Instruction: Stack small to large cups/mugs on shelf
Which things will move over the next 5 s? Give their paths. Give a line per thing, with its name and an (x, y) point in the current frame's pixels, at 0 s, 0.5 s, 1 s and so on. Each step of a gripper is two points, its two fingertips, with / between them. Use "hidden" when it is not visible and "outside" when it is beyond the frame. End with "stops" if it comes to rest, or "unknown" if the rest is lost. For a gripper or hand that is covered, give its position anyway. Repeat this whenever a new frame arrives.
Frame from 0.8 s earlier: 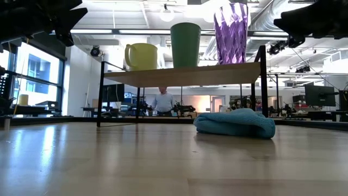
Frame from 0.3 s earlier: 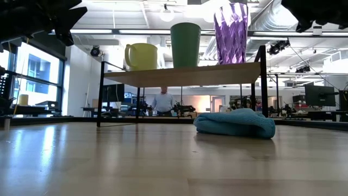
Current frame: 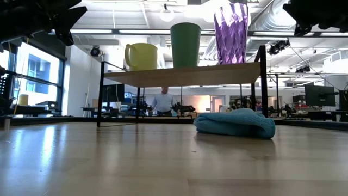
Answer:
robot's left gripper: (87, 8)/outside (87, 8)/(83, 0) (88, 10)/(83, 2) (87, 10)/(82, 2) (88, 12)/(83, 5) (85, 14)/(78, 7) (89, 27)/(83, 21) (90, 35)/(84, 29) (86, 37)/(80, 32) (85, 36)/(79, 32) (82, 34)/(74, 30)
robot's right gripper: (291, 10)/(284, 15) (304, 13)/(294, 18) (303, 26)/(292, 30) (303, 35)/(292, 39) (327, 29)/(310, 36) (314, 40)/(300, 45) (313, 40)/(299, 46) (306, 44)/(294, 49) stops

